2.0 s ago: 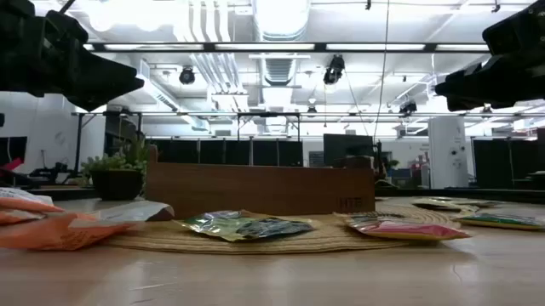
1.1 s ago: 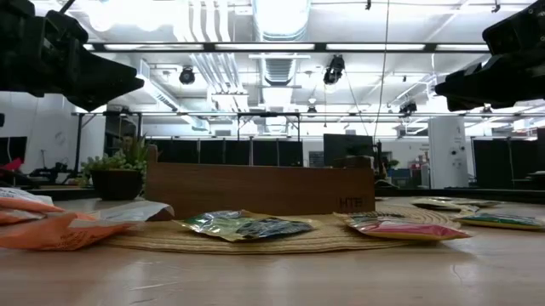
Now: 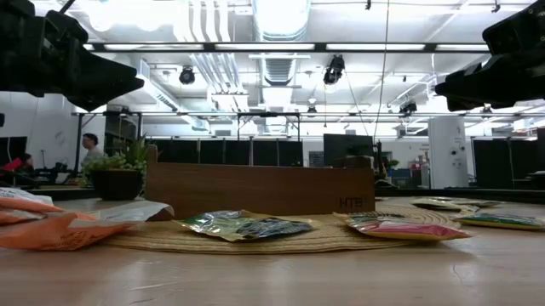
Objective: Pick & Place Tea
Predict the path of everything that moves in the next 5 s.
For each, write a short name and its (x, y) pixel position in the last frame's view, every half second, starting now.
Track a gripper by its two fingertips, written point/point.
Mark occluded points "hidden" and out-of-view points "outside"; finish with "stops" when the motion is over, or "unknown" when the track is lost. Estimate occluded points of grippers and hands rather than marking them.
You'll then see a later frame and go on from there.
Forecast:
robot's right gripper: (437, 91)/(437, 91) (437, 91)/(437, 91) (437, 91)/(437, 91) (437, 91)/(437, 91) (437, 91)/(437, 91) (437, 91)/(437, 91) (437, 91)/(437, 91) (437, 91)/(437, 91) (437, 90)/(437, 90) outside outside

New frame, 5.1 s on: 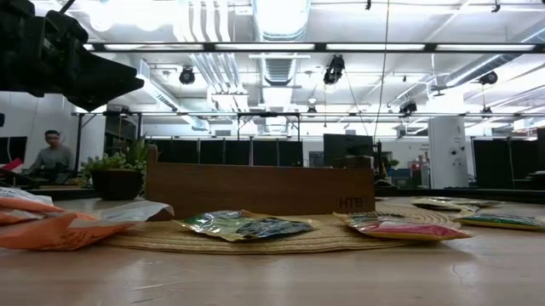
red tea packet: (402, 226) (402, 226) (402, 226) (402, 226) (402, 226) (402, 226) (402, 226) (402, 226) (392, 226) (379, 219) (350, 173)
robot's right gripper: outside outside outside (351, 5)/(351, 5) (364, 66)/(364, 66) (378, 104)/(378, 104) (386, 119)/(376, 121) (410, 162)/(380, 170) (417, 227)/(384, 226) (391, 226)/(386, 225) (375, 183)/(375, 183)

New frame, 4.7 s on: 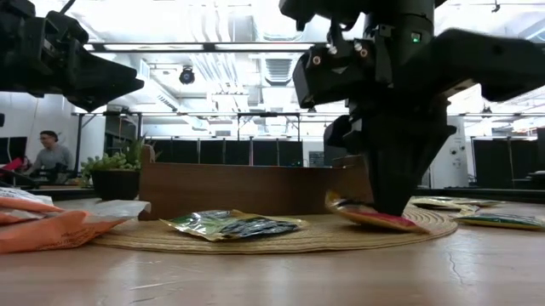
red tea packet: (375, 215) (334, 144) (318, 140) (312, 151) (315, 154) (314, 163) (309, 173) (309, 173) (309, 173) (309, 173) hidden
robot's right gripper: (389, 215)/(388, 215) (349, 146)/(349, 146) (324, 121)/(324, 121) (325, 144)/(325, 144) (330, 149)/(330, 149) (333, 154)/(328, 144) (331, 120)/(324, 101) (352, 81)/(361, 73) (389, 100)/(403, 96) (370, 131)/(382, 131) (378, 164)/(388, 165)

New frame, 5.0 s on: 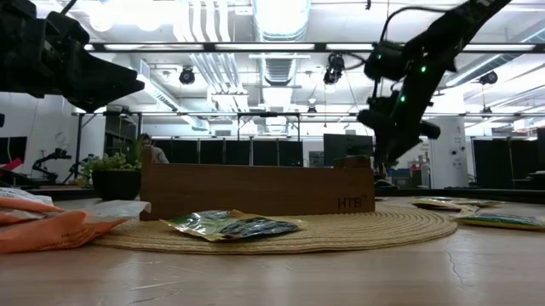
robot's right gripper: (378, 164)/(388, 165) (376, 196)/(387, 196) (376, 200)/(386, 200) (374, 192)/(381, 192) (373, 202)/(380, 203) (375, 202)/(375, 202) (378, 186)/(378, 186) (366, 158)/(366, 158) (364, 164)/(364, 164) (360, 183)/(367, 181) (361, 210)/(372, 208)

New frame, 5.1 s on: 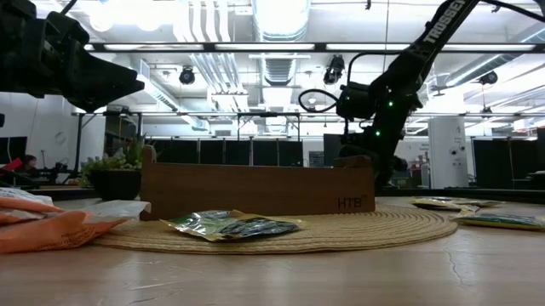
robot's right gripper: (363, 211)/(373, 209) (368, 202)/(368, 202) (374, 181)/(374, 181) (359, 144)/(359, 144) (347, 116)/(347, 116) (352, 130)/(353, 129) (346, 152)/(348, 149) (351, 180)/(352, 179) (353, 207)/(354, 207) (359, 202)/(360, 202) (352, 180)/(352, 180)

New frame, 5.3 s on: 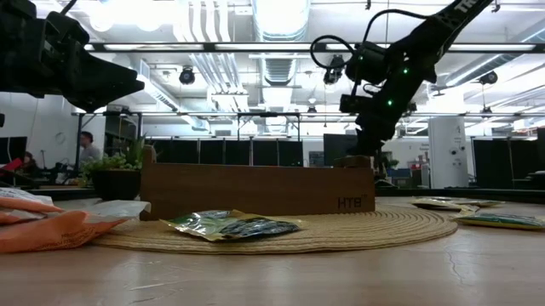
robot's right gripper: (352, 168)/(352, 168) (356, 171)/(356, 170) (363, 180)/(361, 177) (364, 187)/(362, 183) (362, 187)/(360, 183) (360, 186)/(359, 182) (362, 190)/(361, 186) (352, 214)/(351, 211) (361, 204)/(361, 204) (353, 170)/(353, 170) (345, 149)/(345, 149)

